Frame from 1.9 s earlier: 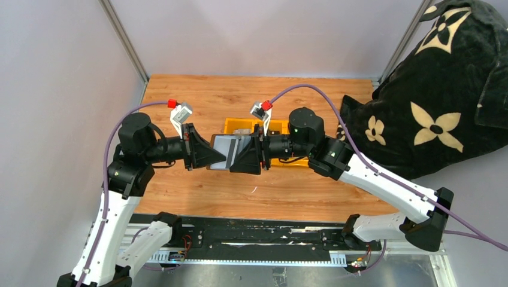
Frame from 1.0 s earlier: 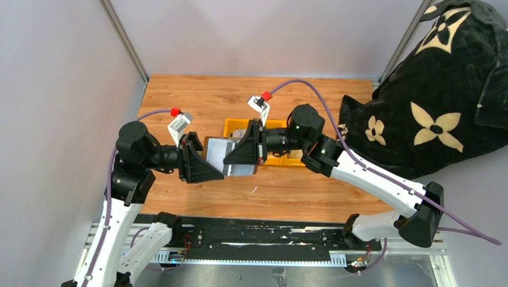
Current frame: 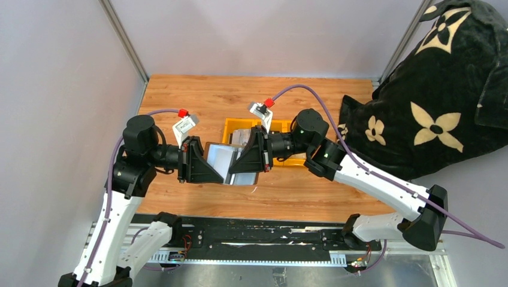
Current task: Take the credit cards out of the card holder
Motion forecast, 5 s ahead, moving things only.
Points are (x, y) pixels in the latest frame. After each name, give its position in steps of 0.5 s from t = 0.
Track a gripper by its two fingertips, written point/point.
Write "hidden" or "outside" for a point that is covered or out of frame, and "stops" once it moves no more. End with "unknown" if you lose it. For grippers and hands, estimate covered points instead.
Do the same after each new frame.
brown card holder with blue-grey sleeves: (231, 164) (228, 155) (225, 152) (223, 159) (221, 166) (220, 170) (220, 172) (219, 173) (211, 171) (193, 164) (193, 160)
silver card with dark stripe: (239, 166) (250, 157) (252, 148) (241, 138) stops
robot's left gripper: (223, 179)/(223, 179) (223, 179)/(222, 180) (215, 161)/(215, 162) (213, 173)/(213, 174) (210, 179)/(210, 180) (209, 179)/(209, 180) (208, 179)/(209, 180) (208, 178)/(208, 179) (204, 175)/(205, 178) (199, 153)/(210, 180) (199, 157)/(202, 162)
robot's right gripper: (229, 171)/(229, 171) (239, 171)/(239, 171) (271, 146)/(271, 146) (242, 141)/(242, 141) (235, 137)/(238, 137) (236, 126)/(247, 119) (255, 178)/(250, 153) (240, 178)/(239, 175) (228, 176)/(228, 176) (203, 167)/(203, 167) (205, 167)/(209, 161)

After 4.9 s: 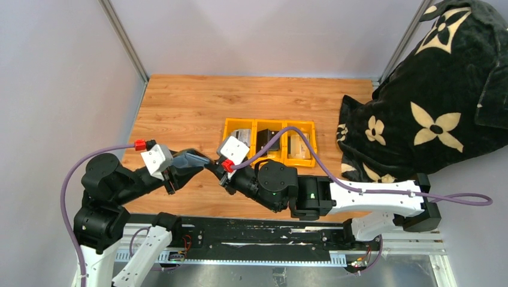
brown card holder with blue-grey sleeves: (192, 160) (196, 161) (201, 162) (206, 160) (203, 155) (202, 161) (211, 175) (219, 181) (219, 179) (218, 171) (213, 167)
black card: hidden hidden hidden hidden hidden hidden (227, 176) (231, 176) (233, 173) (229, 167) (223, 165)
robot's left gripper: (199, 157)/(203, 164) (204, 158)/(207, 165) (213, 165)/(214, 171) (214, 169)/(214, 175) (201, 152)/(212, 180) (195, 146)/(210, 171) (210, 173)/(210, 178) (212, 188)/(211, 189) (212, 172)/(210, 202) (210, 161)/(215, 179) (209, 161)/(209, 161)
robot's right gripper: (205, 165)/(205, 164) (220, 172)/(222, 168) (220, 173)/(223, 167) (221, 169)/(221, 169) (226, 156)/(226, 156) (225, 158)/(225, 158) (233, 171)/(233, 171) (235, 185)/(235, 185) (240, 181)/(240, 181) (233, 172)/(233, 172) (227, 171)/(227, 171)

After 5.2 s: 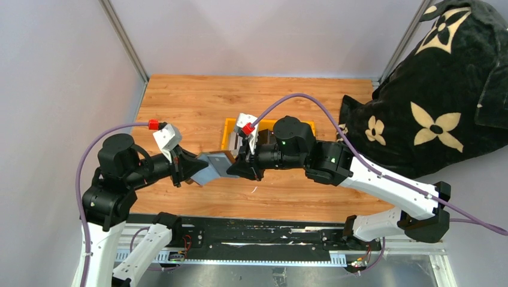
black card: (221, 165) hidden hidden hidden (210, 174) (204, 178) (206, 183) (208, 180) (207, 173) (207, 168) (206, 163)
robot's left gripper: (208, 162)/(208, 163) (208, 166)/(208, 166) (209, 167)/(209, 167) (209, 166)/(209, 166) (209, 165)/(209, 165) (209, 166)/(209, 166) (208, 161)/(213, 185) (208, 170)/(211, 202) (213, 170)/(215, 180) (213, 169)/(215, 181) (213, 167)/(213, 168)
robot's right gripper: (226, 172)/(227, 169) (227, 177)/(228, 171) (229, 180)/(229, 175) (228, 182)/(229, 176) (226, 173)/(228, 166) (226, 165)/(228, 161) (227, 183)/(227, 181) (230, 171)/(231, 170) (228, 173)/(228, 171) (232, 167)/(232, 166) (231, 167)/(234, 159)

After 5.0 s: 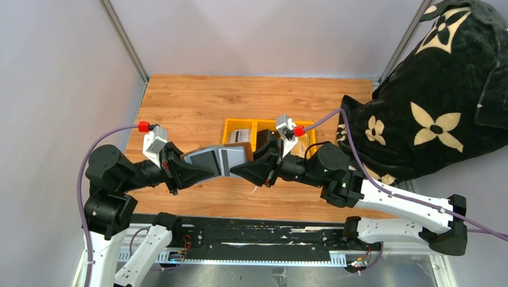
brown card holder with blue-grey sleeves: (217, 163) (217, 154) (218, 157) (220, 160) (222, 165) (224, 170) (224, 171) (224, 173) (224, 175) (223, 170) (224, 170)
black card: (206, 164) (206, 155) (208, 158) (211, 162) (212, 167) (215, 171) (215, 173) (219, 175) (224, 178) (224, 173) (243, 169)
robot's left gripper: (213, 169)/(214, 170) (209, 162)/(210, 162) (212, 164)/(213, 165) (217, 171)/(217, 171) (218, 175)/(218, 176) (218, 179)/(218, 183) (218, 181)/(218, 182) (218, 181)/(217, 185) (217, 183)/(217, 183) (217, 178)/(217, 178) (216, 176)/(216, 177)
robot's right gripper: (231, 167)/(232, 162) (239, 146)/(248, 135) (218, 166)/(222, 159) (219, 166)/(221, 160) (218, 164)/(218, 162) (220, 166)/(220, 166) (225, 172)/(224, 171) (226, 174)/(226, 174) (232, 176)/(232, 176) (225, 176)/(225, 175) (243, 170)/(243, 170)

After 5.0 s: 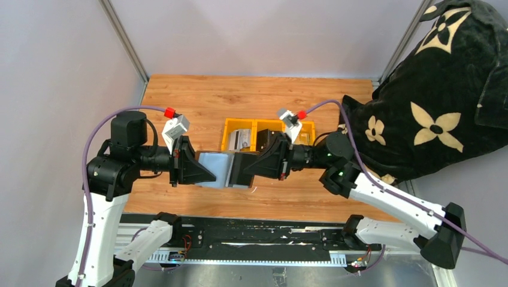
brown card holder with blue-grey sleeves: (224, 170) (223, 163) (222, 163) (222, 163) (220, 151) (220, 143) (221, 142) (219, 165) (217, 190) (215, 199) (215, 182)
black card: (243, 170) (270, 138) (271, 139) (269, 141) (268, 142) (268, 142) (268, 142) hidden hidden hidden (268, 142)
robot's left gripper: (216, 176)/(216, 177) (214, 168)/(214, 168) (213, 170)/(213, 170) (213, 170)/(213, 171) (213, 160)/(214, 161) (215, 149)/(215, 149) (215, 151)/(216, 152) (198, 141)/(211, 169) (213, 163)/(216, 186) (218, 189)/(218, 189) (216, 173)/(216, 173)
robot's right gripper: (243, 169)/(243, 169) (273, 138)/(273, 138) (270, 139)/(270, 139) (264, 130)/(270, 130) (256, 131)/(264, 123) (251, 154)/(249, 141) (241, 150)/(241, 150) (241, 153)/(241, 153) (233, 193)/(233, 193) (229, 192)/(229, 192) (232, 189)/(233, 173)

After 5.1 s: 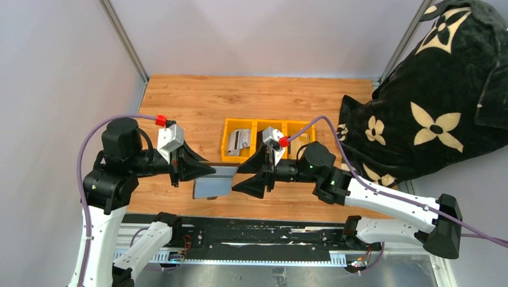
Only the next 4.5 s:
brown card holder with blue-grey sleeves: (215, 179) (220, 173) (226, 169) (237, 180) (236, 191) (233, 185) (233, 164) (232, 157) (231, 159) (231, 162)
robot's left gripper: (216, 169)/(216, 169) (215, 161)/(215, 161) (214, 151)/(218, 169) (222, 173)/(222, 183) (226, 185)/(226, 189) (228, 185)/(228, 186) (229, 161)/(229, 161) (228, 161)/(228, 161) (227, 162)/(228, 163) (227, 171)/(227, 173)
robot's right gripper: (232, 187)/(233, 171) (231, 166)/(231, 155) (233, 155)/(233, 155) (234, 171)/(234, 171) (230, 182)/(230, 182) (229, 176)/(230, 167) (236, 164)/(238, 157) (230, 166)/(232, 162) (229, 160)/(230, 158) (227, 153)/(227, 153)

